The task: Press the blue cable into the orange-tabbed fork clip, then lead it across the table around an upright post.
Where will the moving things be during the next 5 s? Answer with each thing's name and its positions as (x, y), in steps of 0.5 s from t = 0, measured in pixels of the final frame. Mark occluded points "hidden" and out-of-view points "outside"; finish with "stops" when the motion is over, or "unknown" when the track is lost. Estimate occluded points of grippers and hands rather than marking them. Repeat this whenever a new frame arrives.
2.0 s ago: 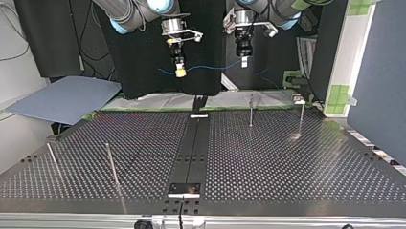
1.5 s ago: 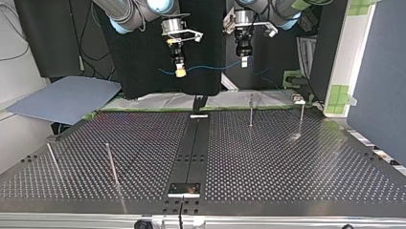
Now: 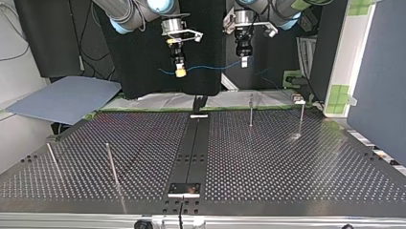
blue cable: (227, 67) (227, 67) (227, 67) (227, 67) (227, 67) (228, 67) (229, 65) (228, 69) (227, 76) (229, 77) (232, 78)
robot's left gripper: (244, 66) (244, 66) (244, 66) (244, 66) (244, 66) (245, 66) (243, 63) (242, 66) (249, 74) (254, 79) (257, 79)
robot's right gripper: (181, 73) (181, 73) (181, 73) (181, 73) (181, 73) (182, 73) (185, 69) (184, 71) (183, 81) (187, 80) (190, 79)

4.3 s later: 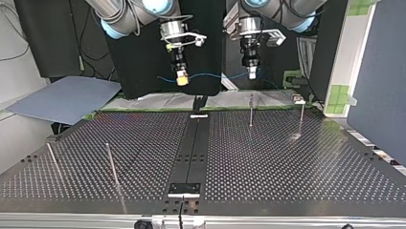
blue cable: (228, 77) (232, 77) (232, 78) (233, 79) (233, 80) (233, 81) (233, 89) stops
robot's left gripper: (252, 78) (257, 79) (259, 77) (258, 77) (260, 80) (261, 84) (256, 93) (258, 84) (258, 86) (259, 89) (261, 96)
robot's right gripper: (183, 80) (189, 79) (193, 80) (194, 83) (192, 86) (191, 85) (194, 89) (194, 90) (198, 90) stops

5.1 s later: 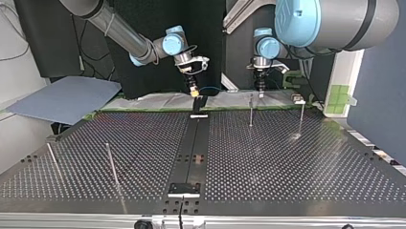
blue cable: (235, 92) (234, 96) (234, 95) (235, 94) (234, 96) (232, 99) stops
robot's left gripper: (261, 97) (263, 100) (263, 101) (265, 102) (267, 110) (267, 111) (267, 111) (268, 111) (269, 105) (263, 95) (264, 89)
robot's right gripper: (196, 92) (193, 94) (193, 93) (192, 90) (190, 92) (188, 100) (182, 108) stops

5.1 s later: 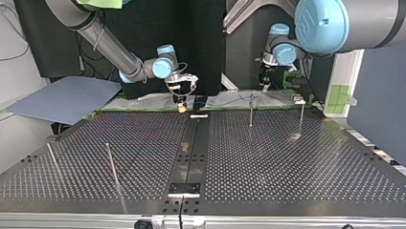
robot's left gripper: (264, 88) (263, 92) (259, 92) (257, 91) (256, 91) (253, 89) (243, 90) (239, 94) (240, 97) (243, 100) (245, 104)

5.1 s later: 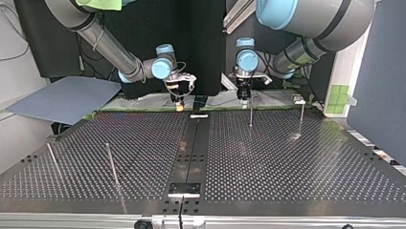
blue cable: (231, 101) (232, 100) (232, 100) (232, 100) (231, 101) (227, 104) (222, 109) (218, 117) (217, 129) (214, 142) (208, 154)
robot's left gripper: (244, 105) (241, 106) (240, 105) (243, 104) (241, 104) (230, 109) (220, 113) (221, 121) (225, 133) (223, 145) (220, 159)
robot's right gripper: (181, 106) (180, 106) (181, 106) (180, 106) (180, 106) (179, 113) (177, 123) (171, 133) (162, 144) (157, 149) (151, 156)

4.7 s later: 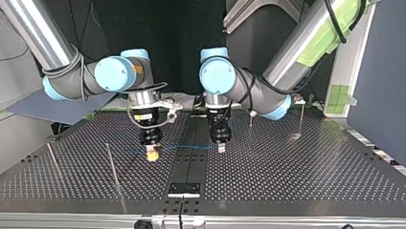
blue cable: (211, 147) (206, 158) (200, 167) (188, 170) (177, 171) (170, 167) (163, 163) (157, 159) (152, 155) (152, 155) (156, 152)
robot's left gripper: (222, 151) (218, 165) (211, 173) (203, 180) (174, 167) (161, 165) (150, 178) (150, 169) (144, 162) (145, 162) (149, 161)
robot's right gripper: (154, 153) (150, 158) (137, 165) (116, 170) (103, 172) (92, 173) (81, 173) (70, 174) (62, 174) (64, 167) (68, 157)

